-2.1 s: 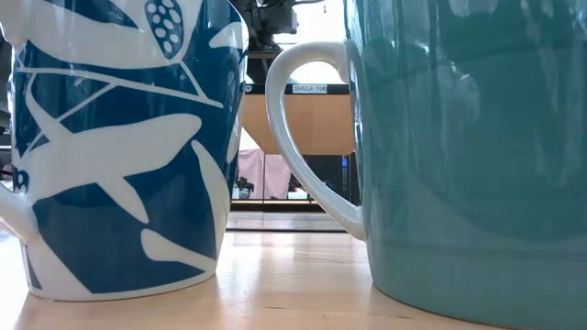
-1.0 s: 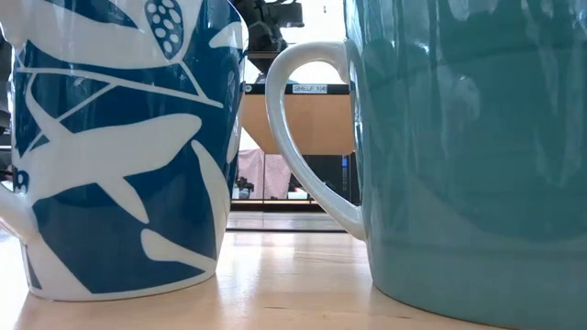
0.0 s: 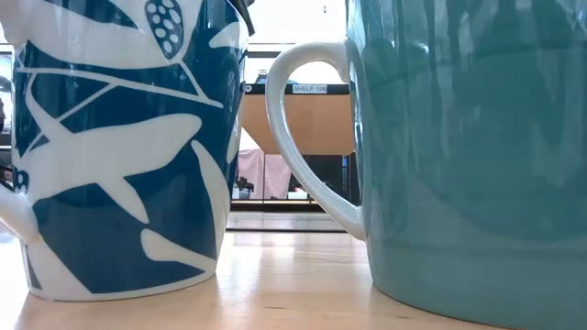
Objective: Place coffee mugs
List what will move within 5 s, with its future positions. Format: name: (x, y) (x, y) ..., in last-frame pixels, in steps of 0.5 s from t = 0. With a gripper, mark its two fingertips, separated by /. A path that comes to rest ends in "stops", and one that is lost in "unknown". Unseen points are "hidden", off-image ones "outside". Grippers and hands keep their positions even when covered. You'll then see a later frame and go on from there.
greyish purple mug: hidden hidden hidden hidden hidden hidden hidden hidden (349, 82) (343, 87) (331, 94)
right gripper: outside outside outside outside outside outside outside outside (353, 75)/(361, 77) (345, 79)/(356, 80) (331, 84)/(347, 86)

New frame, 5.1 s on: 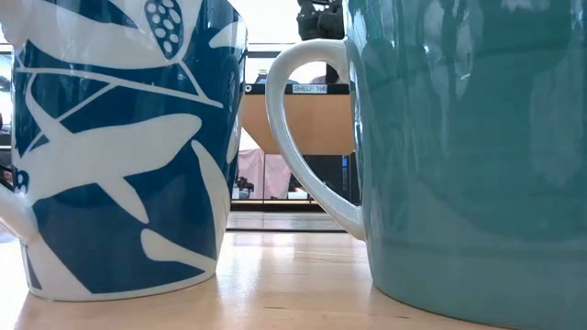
right gripper: (328, 85)/(345, 87) (326, 73)/(348, 75) outside outside outside outside outside outside outside outside outside

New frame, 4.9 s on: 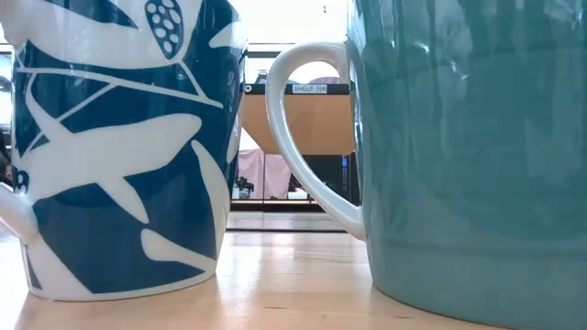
blue and white patterned mug: (121, 139) (121, 139) (121, 139) (120, 141) (115, 46) (211, 9) (268, 10) (258, 36) (252, 54) (256, 57) (261, 61)
left gripper: outside outside outside (110, 73)/(123, 70) outside outside outside (229, 44)/(236, 41) (232, 49)/(239, 47) (235, 54)/(242, 52) (240, 58)/(247, 56)

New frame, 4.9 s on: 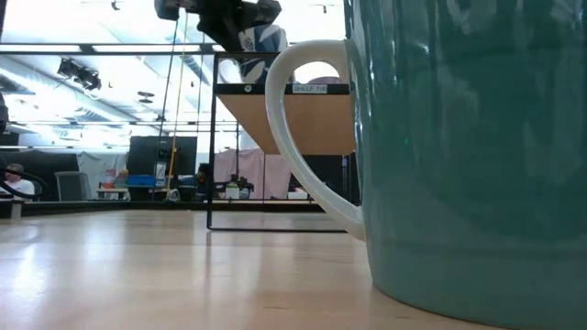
blue and white patterned mug: (260, 60) (261, 65) (262, 70) (264, 75) (266, 78) (265, 78) (266, 78) (269, 81) stops
left gripper: (239, 57)/(247, 55) (242, 63)/(249, 61) (245, 70)/(252, 67) (249, 73)/(255, 71) (252, 73)/(258, 70) (252, 68)/(259, 66) (255, 63)/(262, 61) (258, 64)/(265, 62) (256, 67)/(268, 63) (254, 60)/(270, 58) outside

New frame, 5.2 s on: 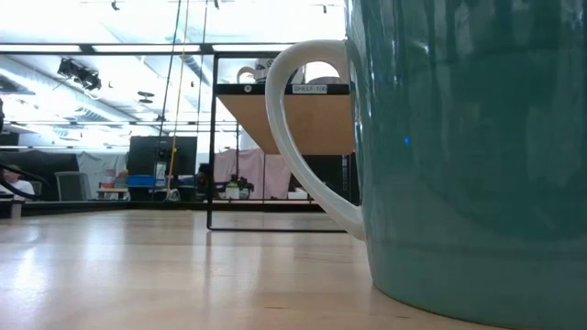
left gripper: outside (210, 45)/(222, 45) (203, 19)/(209, 15) (197, 17)/(203, 12) (196, 18)/(202, 13) (193, 21)/(198, 17) (187, 25)/(194, 21) (187, 23)/(194, 18) (187, 20)/(194, 16) (183, 8)/(188, 6) outside

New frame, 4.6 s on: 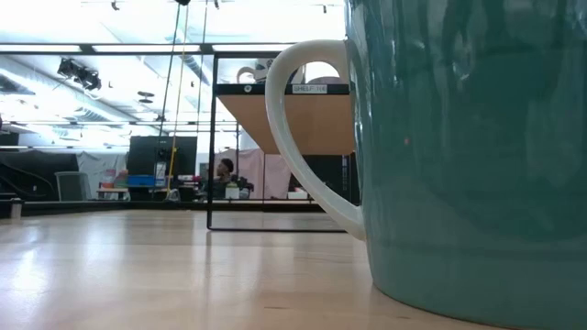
pink ribbed mug: hidden (356, 16) (305, 24) (274, 31) (268, 40) (268, 44) (264, 46) stops
left gripper: (182, 6)/(187, 4) outside (178, 9)/(184, 7) (163, 5)/(168, 3) (156, 2)/(162, 1) (155, 4)/(160, 2) (155, 6)/(160, 4) stops
right gripper: outside outside outside outside (294, 5)/(302, 8) (288, 6)/(296, 9) (276, 10)/(284, 15) outside outside outside outside

